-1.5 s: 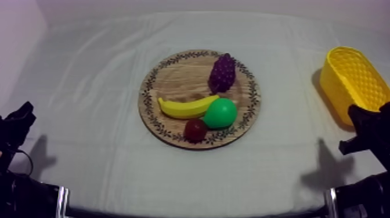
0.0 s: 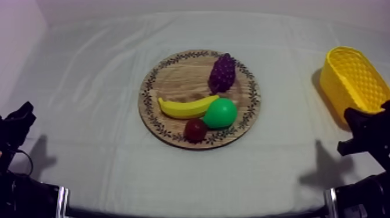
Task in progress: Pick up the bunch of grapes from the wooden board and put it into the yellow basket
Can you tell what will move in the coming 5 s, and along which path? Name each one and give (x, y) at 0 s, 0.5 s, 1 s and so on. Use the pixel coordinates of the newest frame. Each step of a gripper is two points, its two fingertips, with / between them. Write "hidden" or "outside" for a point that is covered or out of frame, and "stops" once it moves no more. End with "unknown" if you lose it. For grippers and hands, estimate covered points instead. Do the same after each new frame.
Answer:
purple bunch of grapes: (222, 74) (222, 74) (222, 74) (222, 74) (222, 74) (222, 74) (222, 74) (222, 74) (222, 74) (223, 75) (233, 70)
robot's right gripper: (354, 115)/(355, 115) (366, 88)/(367, 88) (372, 12)/(372, 12) outside outside (265, 29)/(267, 29) (239, 36)/(276, 34) (222, 50)/(259, 46) (213, 68)/(248, 62) (213, 74)/(244, 68) (226, 69)/(251, 62)

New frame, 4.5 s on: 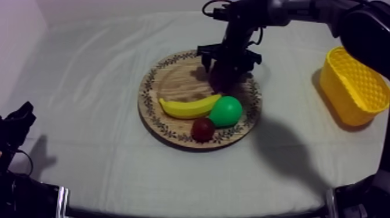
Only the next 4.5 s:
purple bunch of grapes: (223, 75) (233, 70) (275, 36) (347, 19) (370, 48) (361, 65) (352, 83) (348, 90) stops
robot's right gripper: (213, 74)/(244, 68) (226, 69)/(251, 62) (266, 29)/(295, 26) (342, 8)/(369, 15) (367, 38)/outside (357, 48)/(388, 61) (362, 42)/outside outside (382, 94)/(382, 94) (364, 114)/(364, 114)

